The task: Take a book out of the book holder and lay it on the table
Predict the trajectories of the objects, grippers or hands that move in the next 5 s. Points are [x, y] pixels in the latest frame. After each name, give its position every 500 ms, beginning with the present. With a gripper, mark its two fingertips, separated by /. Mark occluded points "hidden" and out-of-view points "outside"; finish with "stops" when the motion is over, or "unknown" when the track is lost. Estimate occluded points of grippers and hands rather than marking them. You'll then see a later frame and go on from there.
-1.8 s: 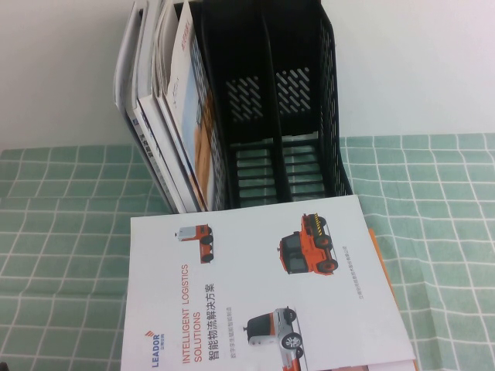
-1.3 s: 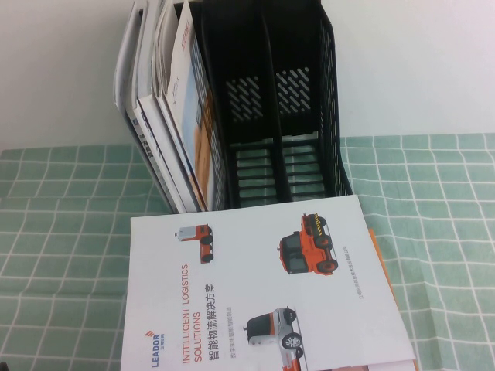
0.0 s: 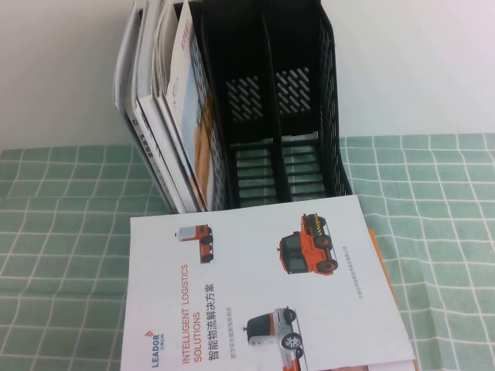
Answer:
white booklet with desert cover: [193, 108] [193, 108] [193, 108] [193, 108] [193, 108] [193, 108] [193, 108] [195, 108] [196, 108] [198, 108] [204, 110]
robot's left gripper: outside outside outside [63, 95]/[63, 95] [169, 85]/[169, 85] [170, 86]/[170, 86] [170, 87]/[171, 87] [171, 86]/[171, 86] [171, 84]/[171, 84] [170, 88]/[170, 88] [172, 89]/[172, 89]
robot's right gripper: outside outside outside outside [323, 144]/[323, 144] [215, 127]/[221, 120] [186, 127]/[209, 106] [174, 137]/[197, 114] [183, 130]/[207, 107] [194, 135]/[217, 112] [199, 144]/[220, 125]

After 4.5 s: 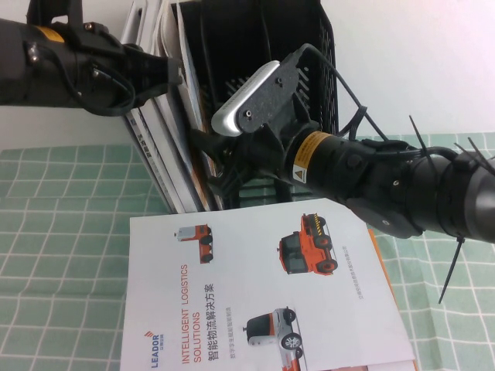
white booklet with desert cover: [198, 108] [204, 110] [204, 121] [254, 74] [317, 12] [333, 108] [255, 216] [252, 237] [252, 271] [255, 284] [258, 288]
robot's left gripper: [170, 88]/[170, 88] [172, 89]/[172, 89] [172, 90]/[172, 90] [133, 54]/[133, 54] outside [5, 245]/[5, 245] [9, 269]/[9, 269] [11, 271]/[11, 271] [15, 277]/[15, 277] [15, 277]/[15, 277] [19, 284]/[19, 284]
robot's right gripper: [194, 135]/[217, 112] [199, 144]/[220, 125] [205, 144]/[208, 141] [229, 24]/[231, 23] outside [356, 123]/[357, 122] [242, 214]/[242, 213] [221, 267]/[221, 266] [209, 325]/[209, 323] [223, 367]/[223, 319] outside/[243, 347]

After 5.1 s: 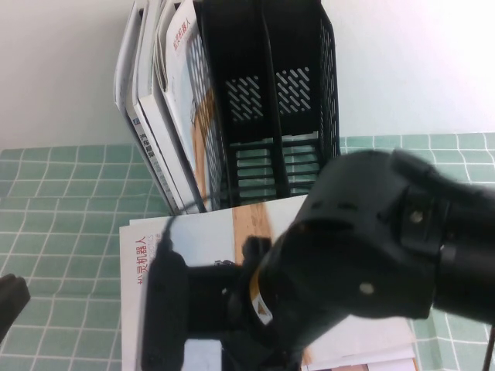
robot's left gripper: [21, 287]/[21, 287] [23, 288]/[23, 288] [3, 258]/[3, 258] [34, 285]/[34, 285] [58, 322]/[58, 322] outside outside outside outside outside outside
robot's right gripper: outside/[231, 348] [391, 103]/[391, 103] outside outside outside outside outside outside outside outside outside

